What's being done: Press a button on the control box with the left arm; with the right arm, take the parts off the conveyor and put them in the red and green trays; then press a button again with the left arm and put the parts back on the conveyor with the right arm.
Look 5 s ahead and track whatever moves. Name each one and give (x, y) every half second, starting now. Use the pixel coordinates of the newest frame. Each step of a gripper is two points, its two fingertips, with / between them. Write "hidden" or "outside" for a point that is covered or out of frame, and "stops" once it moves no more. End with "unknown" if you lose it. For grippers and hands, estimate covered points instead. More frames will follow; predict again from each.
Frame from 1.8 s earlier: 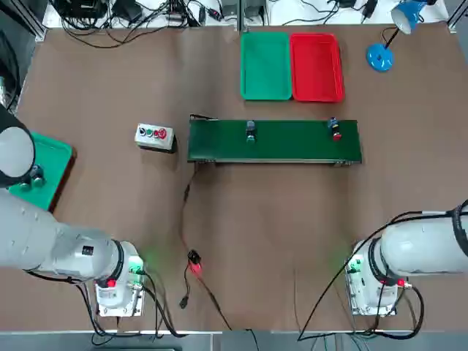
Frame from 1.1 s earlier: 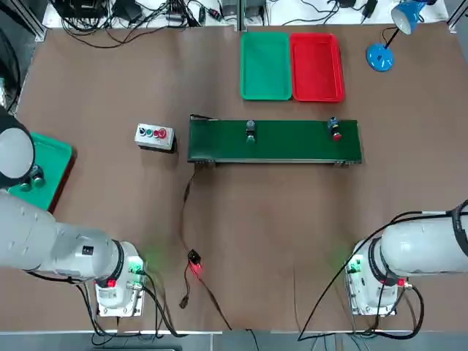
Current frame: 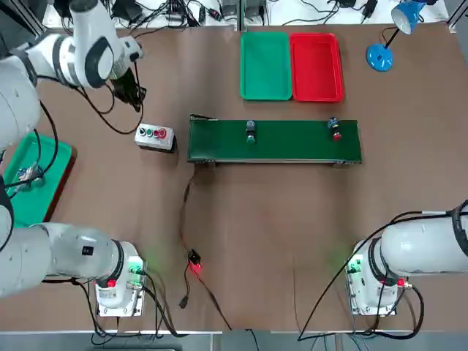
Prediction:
left gripper: (137, 111)/(140, 110) (144, 123)/(147, 122) (147, 127)/(150, 126) (150, 131)/(153, 130) (152, 133)/(155, 133) (153, 134)/(156, 134) (154, 135)/(157, 134) (152, 122)/(155, 122) (151, 110)/(154, 109) outside outside

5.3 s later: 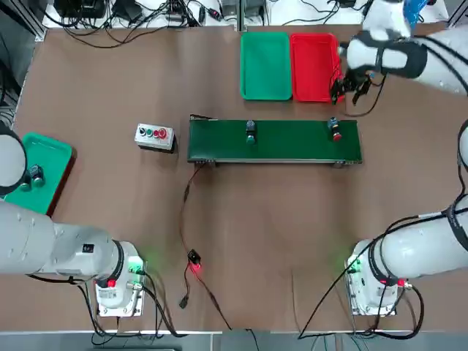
red push-button part: (335, 129) (335, 129) (335, 129) (335, 129) (332, 120) (326, 85) (323, 72) (319, 73) stops
right gripper: (333, 103)/(354, 103) (327, 113)/(346, 111) (325, 122)/(344, 120) (325, 125)/(341, 124) (327, 117)/(336, 116) (322, 83)/(330, 82) (320, 69)/(328, 69) (315, 70)/(323, 69) (308, 60)/(324, 60) (288, 74)/(306, 73) (266, 93)/(283, 93)

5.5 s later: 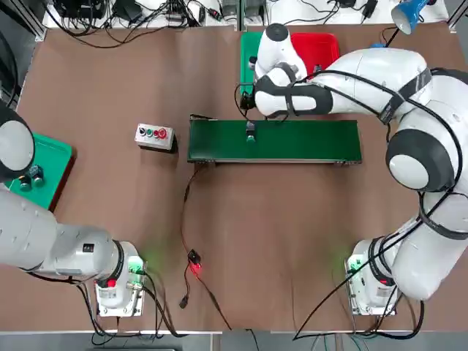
green push-button part: (251, 132) (251, 132) (251, 132) (250, 131) (251, 122) (255, 101) (260, 80) (264, 73) (267, 70) (270, 70) (271, 74)
right gripper: (243, 113)/(260, 113) (241, 129)/(258, 129) (245, 130)/(254, 130) (245, 129)/(254, 129) (247, 120)/(255, 120) (251, 99)/(260, 99) (255, 77)/(264, 77) (259, 71)/(268, 71) (263, 68)/(272, 68) (266, 68)/(274, 68) (266, 71)/(275, 71)

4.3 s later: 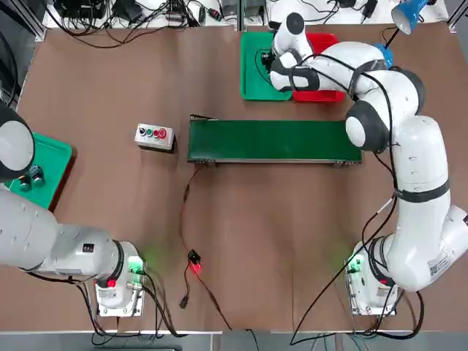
right gripper: (265, 67)/(274, 67) (266, 70)/(275, 70) (265, 70)/(278, 70) (272, 57)/(288, 57) (287, 37)/(303, 37) (330, 16)/(347, 20) outside outside outside outside outside

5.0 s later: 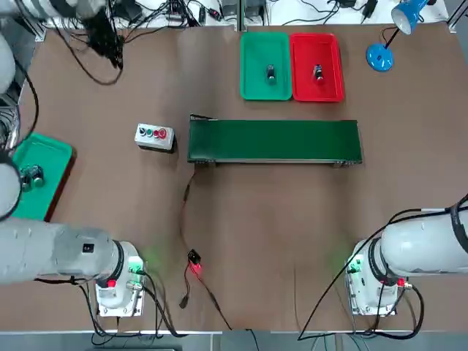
left gripper: (116, 68)/(119, 67) (131, 104)/(134, 102) (144, 119)/(147, 119) (146, 127)/(149, 126) (147, 131)/(149, 130) (147, 131)/(150, 131) (140, 112)/(143, 112) (106, 49)/(109, 48) outside outside outside
right gripper: outside outside outside outside outside outside outside outside outside (336, 24)/(356, 26) (330, 33)/(350, 35)

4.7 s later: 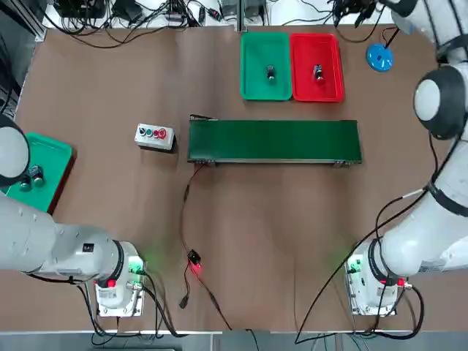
red push-button part: (318, 74) (318, 74) (318, 74) (318, 74) (318, 74) (321, 71) (326, 65) (332, 64) (338, 85) (343, 106) (336, 125)
right gripper: (336, 24)/(356, 26) (326, 39)/(345, 40) (316, 54)/(335, 55) (310, 67)/(327, 68) (312, 73)/(324, 73) (316, 71)/(325, 70) (321, 64)/(330, 63) (327, 62)/(336, 61) (333, 84)/(342, 83) (338, 104)/(347, 104) (331, 123)/(340, 122)

